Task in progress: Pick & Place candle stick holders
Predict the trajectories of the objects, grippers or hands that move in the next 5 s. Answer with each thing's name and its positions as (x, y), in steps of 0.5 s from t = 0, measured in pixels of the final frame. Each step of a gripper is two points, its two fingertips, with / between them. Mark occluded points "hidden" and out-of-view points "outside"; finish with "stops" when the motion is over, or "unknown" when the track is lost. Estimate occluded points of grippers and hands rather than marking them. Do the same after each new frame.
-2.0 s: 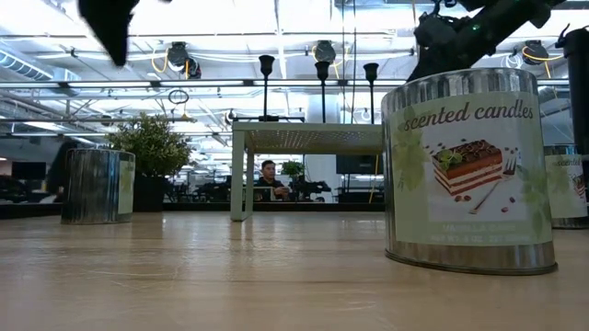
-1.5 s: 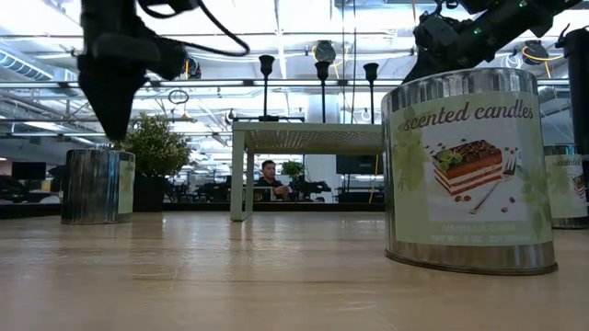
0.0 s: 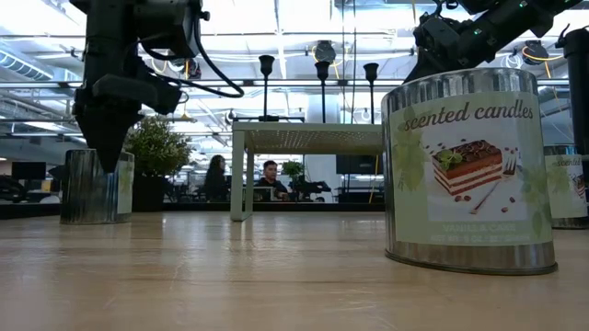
silver scented candle tin: (98, 187) (152, 139) (206, 91) (248, 73) (264, 91) (268, 95) (271, 95) stops
robot's left gripper: (106, 175)/(110, 175) (130, 144)/(130, 144) (207, 8)/(208, 8) (269, 59)/(269, 59) (270, 76)/(270, 75) (281, 80)/(283, 78) (288, 78)/(289, 77) (288, 78)/(289, 77) (287, 79)/(289, 77) (283, 63)/(284, 61) (275, 30)/(276, 27)

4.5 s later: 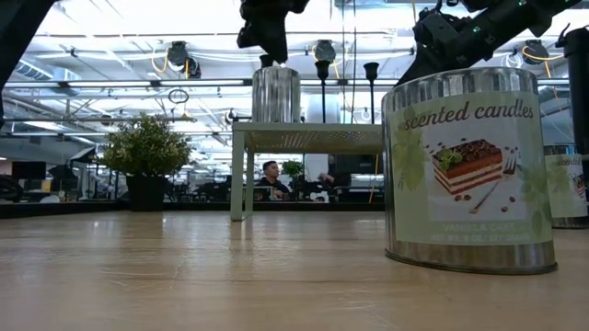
silver scented candle tin: (555, 187) (555, 187) (555, 187) (555, 187) (555, 187) (556, 186) (557, 186) (559, 186) (460, 97) (397, 63) (399, 87)
robot's left gripper: (283, 63)/(284, 61) (275, 30)/(276, 27) outside (224, 7)/(224, 5) (224, 8)/(224, 5) (224, 8)/(224, 5) (224, 8)/(224, 5) (224, 8)/(224, 5) (235, 3)/(236, 0) stops
robot's right gripper: (396, 96)/(400, 102) (399, 100)/(403, 106) (404, 80)/(403, 90) outside/(448, 13) (527, 101)/(514, 114) (548, 146)/(535, 148) (552, 151)/(540, 152) (570, 170)/(565, 170) (458, 59)/(458, 59) (392, 23)/(392, 23) (410, 83)/(410, 83)

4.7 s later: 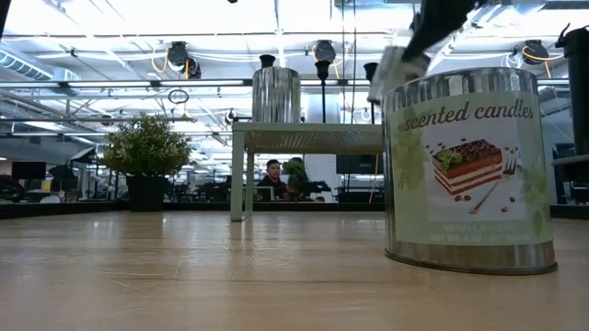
silver scented candle tin: (399, 79) (399, 92) (401, 98) (406, 98) stops
silver scented candle tin: (467, 171) (467, 171) (467, 171) (467, 171) (467, 171) (467, 171) (467, 171) (465, 171) (477, 153) (437, 127) (382, 100)
robot's right gripper: (405, 61)/(405, 61) (409, 89)/(409, 89) (407, 88)/(406, 88) (402, 83)/(400, 85) (398, 38)/(395, 43) outside outside/(476, 2) (519, 111)/(478, 124) (514, 142)/(510, 143) outside (353, 31)/(353, 31)

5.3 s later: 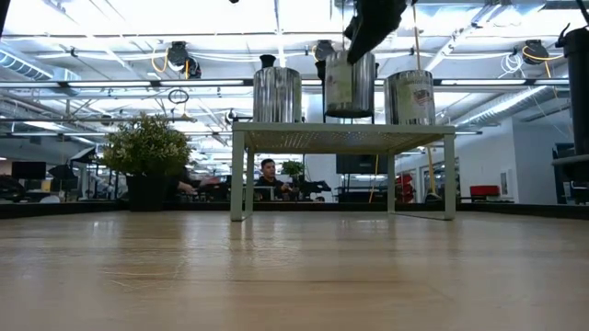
robot's left gripper: (237, 3)/(237, 1) (237, 4)/(237, 1) (237, 4)/(237, 1) (236, 3)/(237, 0) outside outside (141, 11)/(138, 10) (126, 29)/(122, 28) (152, 70)/(150, 69) (152, 92)/(150, 91) (147, 117)/(145, 116)
robot's right gripper: (352, 69)/(352, 69) (347, 75)/(347, 75) (344, 84)/(344, 85) (340, 67)/(338, 69) outside outside (471, 19)/(471, 19) (482, 29)/(482, 30) (493, 54)/(493, 54) (488, 80)/(488, 80) (483, 88)/(483, 88)

